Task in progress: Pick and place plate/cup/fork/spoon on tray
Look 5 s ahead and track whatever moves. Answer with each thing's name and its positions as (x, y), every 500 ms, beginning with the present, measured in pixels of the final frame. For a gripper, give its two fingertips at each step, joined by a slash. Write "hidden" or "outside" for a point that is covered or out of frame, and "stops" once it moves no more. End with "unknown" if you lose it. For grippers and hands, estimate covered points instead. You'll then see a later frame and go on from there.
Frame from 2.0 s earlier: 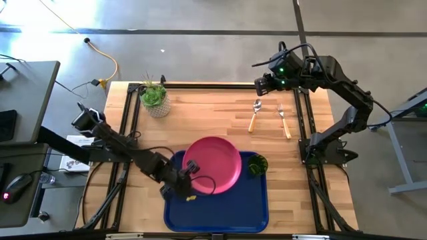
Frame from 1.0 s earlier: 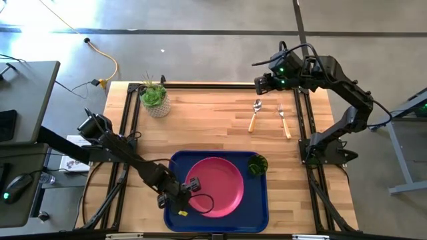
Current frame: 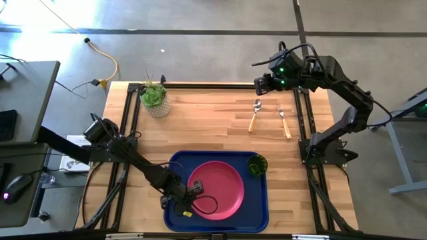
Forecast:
robot's left gripper: (191, 202)/(190, 202) (191, 200)/(189, 201) (190, 193)/(188, 195) (197, 165)/(195, 168) (195, 134)/(194, 137) (191, 123)/(191, 126) (190, 118)/(191, 121) stops
robot's right gripper: (261, 82)/(264, 81) (261, 82)/(264, 81) (262, 87)/(265, 86) (266, 101)/(269, 100) (271, 114)/(274, 113) (276, 119)/(278, 118) (279, 120)/(282, 119) (284, 125)/(289, 123) (282, 126)/(287, 125) stops

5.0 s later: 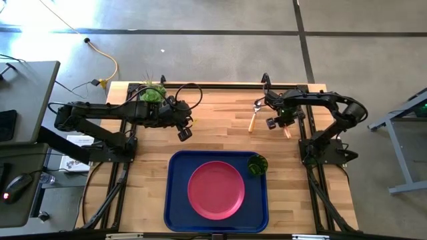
fork with wooden handle: (284, 121) (281, 119) (273, 115) (257, 107) (247, 101) (233, 106) (229, 116) (229, 122) stops
robot's right gripper: (284, 127)/(285, 127) (282, 125)/(283, 124) (274, 122)/(275, 122) (256, 115)/(257, 115) (248, 107)/(249, 107) (233, 113)/(234, 112) (228, 123)/(229, 123) (229, 129)/(230, 129) (228, 130)/(230, 130) stops

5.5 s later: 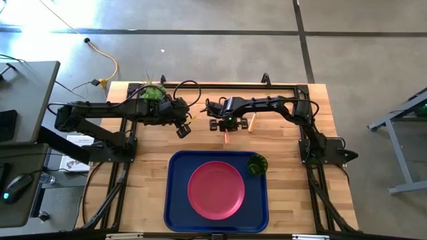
robot's left gripper: (186, 113)/(188, 116) (186, 113)/(188, 116) (186, 113)/(188, 116) (185, 112)/(188, 117) (187, 114)/(191, 119) (195, 112)/(200, 116) (204, 109)/(209, 111) (218, 117)/(223, 119) (224, 118)/(229, 120) (222, 122)/(228, 124) (224, 126)/(229, 128)
robot's right gripper: (225, 132)/(228, 132) (224, 131)/(229, 131) (224, 132)/(229, 132) (222, 127)/(228, 127) (220, 110)/(226, 109) (226, 93)/(231, 90) (238, 88)/(243, 84) (243, 87)/(249, 84) stops

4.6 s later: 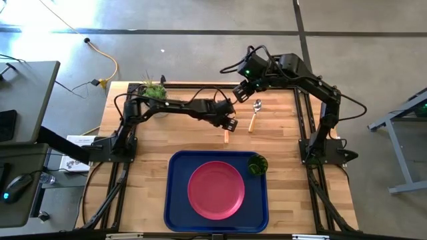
fork with wooden handle: (226, 125) (226, 125) (226, 125) (225, 126) (224, 127) (223, 131) (221, 133) (217, 128) (201, 129) (187, 139) (181, 157)
robot's left gripper: (223, 123)/(228, 125) (224, 125)/(229, 127) (223, 127)/(228, 130) (221, 126)/(223, 128) (221, 129)/(222, 130) (221, 130)/(222, 131) (221, 133)/(222, 134) (218, 127)/(219, 128) (200, 126)/(202, 127) (187, 139)/(189, 140) (181, 159)/(182, 159)

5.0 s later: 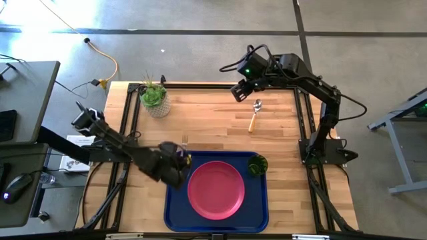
fork with wooden handle: (181, 157) (175, 175) (179, 181) (180, 187) (180, 190) (183, 189) stops
robot's left gripper: (181, 159)/(182, 159) (175, 176)/(177, 176) (182, 184)/(183, 184) (180, 188)/(181, 188) (180, 191)/(182, 191) (183, 189)/(185, 189) (184, 189)/(186, 189) (185, 189)/(187, 189) (184, 190)/(188, 190) stops

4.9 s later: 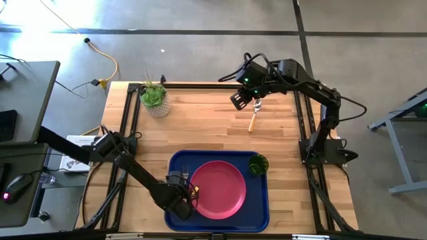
robot's left gripper: (182, 189)/(186, 189) (179, 185)/(183, 186) (174, 171)/(178, 172) (174, 140)/(178, 142) (170, 118)/(174, 120) (167, 110)/(171, 113) (161, 105)/(164, 109) (156, 102)/(159, 106) stops
robot's right gripper: (240, 95)/(245, 91) (240, 97)/(245, 93) (239, 101)/(244, 97) (247, 98)/(251, 93) (264, 102)/(269, 98) (265, 112)/(271, 109) (252, 111)/(260, 111) (249, 114)/(257, 114) (249, 120)/(257, 120) stops

